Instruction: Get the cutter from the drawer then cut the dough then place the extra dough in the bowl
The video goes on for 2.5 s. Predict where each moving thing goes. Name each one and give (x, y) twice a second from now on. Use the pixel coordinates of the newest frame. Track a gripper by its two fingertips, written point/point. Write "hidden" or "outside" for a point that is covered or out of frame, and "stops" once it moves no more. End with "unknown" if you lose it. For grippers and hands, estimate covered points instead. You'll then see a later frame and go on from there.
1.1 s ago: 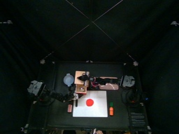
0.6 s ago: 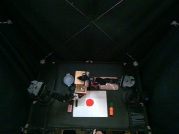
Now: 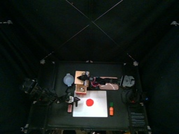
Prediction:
left gripper: (80, 100)/(80, 99) (77, 96)/(77, 95) (76, 88)/(76, 87) (76, 88)/(76, 87) (75, 89)/(75, 85) (75, 89)/(75, 84)
right gripper: (77, 77)/(77, 78) (77, 81)/(77, 82) (80, 88)/(80, 89) (81, 88)/(81, 90) stops

